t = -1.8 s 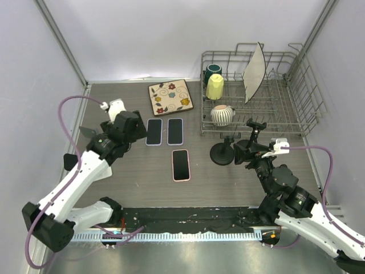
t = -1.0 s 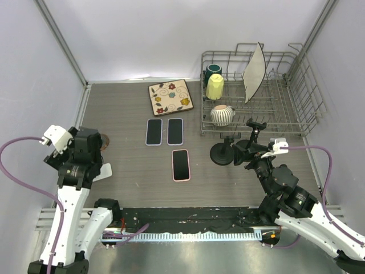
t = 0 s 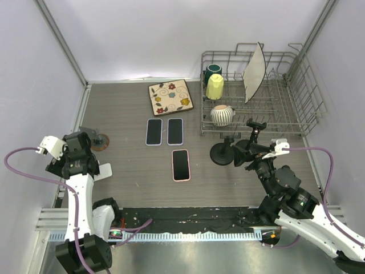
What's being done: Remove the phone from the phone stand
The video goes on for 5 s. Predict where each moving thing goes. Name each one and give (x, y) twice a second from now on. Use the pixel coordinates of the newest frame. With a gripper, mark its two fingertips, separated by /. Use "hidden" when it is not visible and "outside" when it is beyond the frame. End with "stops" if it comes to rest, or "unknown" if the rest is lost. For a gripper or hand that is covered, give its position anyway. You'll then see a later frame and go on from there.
black phone: hidden hidden hidden hidden hidden (71, 145) (73, 143) (81, 133) (84, 134) (88, 134) (91, 133)
white phone stand: (96, 171) (96, 171) (94, 164) stops
robot's left gripper: (62, 172)/(72, 152) (68, 163)/(76, 150) (72, 158)/(75, 154) (71, 155)/(73, 153) (68, 155)/(79, 141) (67, 153)/(78, 138) (64, 146)/(76, 134) (71, 147)/(85, 138) (70, 148)/(84, 141) (73, 148)/(86, 141) (79, 148)/(92, 140)
robot's right gripper: (233, 145)/(251, 143) (233, 146)/(250, 143) (232, 146)/(250, 143) (232, 146)/(250, 143) (228, 147)/(246, 143) (226, 147)/(245, 143) (223, 147)/(242, 141) (221, 148)/(240, 142) stops

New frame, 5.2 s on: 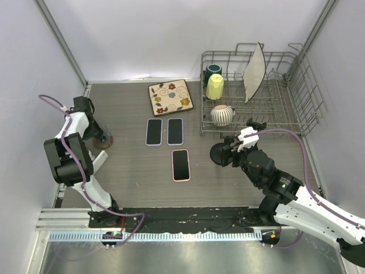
black phone: (92, 132) (91, 134) (86, 137) (86, 139) (85, 138) (77, 133) hidden hidden (113, 115) (163, 149) (175, 168)
robot's left gripper: (81, 146)/(95, 137) (77, 148)/(91, 139) (71, 153)/(85, 144) (75, 156)/(87, 149) (75, 153)/(84, 148) (71, 146)/(71, 145) (65, 137)/(67, 136) (67, 123)/(68, 122) (109, 116)/(110, 115) (154, 150)/(155, 150) (168, 165)/(169, 166)
robot's right gripper: (220, 149)/(238, 142) (220, 148)/(238, 141) (220, 148)/(238, 141) (220, 148)/(239, 142) (220, 148)/(239, 142) (220, 149)/(238, 142) (218, 150)/(236, 143) (214, 152)/(231, 143) (198, 154)/(211, 139) (183, 159)/(190, 140) (183, 174)/(184, 156)

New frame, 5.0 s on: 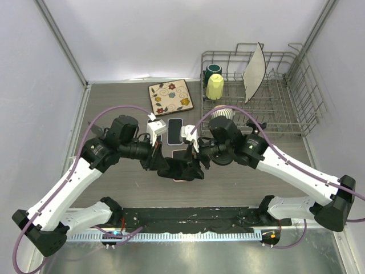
black phone: (176, 169) (180, 172) (174, 159) (163, 162) (154, 162) (158, 165) (159, 166) stops
robot's left gripper: (168, 166)/(169, 167) (169, 166)/(169, 168) (126, 127)/(149, 134) (96, 131)/(119, 127) (90, 132)/(110, 122) (95, 131)/(114, 122) (96, 131)/(116, 123) (97, 131)/(117, 123) (94, 131)/(114, 124) (65, 140)/(86, 132) (72, 140)/(93, 131)
robot's right gripper: (183, 175)/(184, 157) (183, 176)/(183, 175) (178, 163)/(180, 161) (162, 166)/(164, 166) (151, 165)/(153, 166) (152, 169)/(158, 170) (151, 165)/(164, 170) (157, 165)/(172, 167) (184, 129)/(204, 129) (258, 121)/(281, 125) (288, 130)/(310, 137)

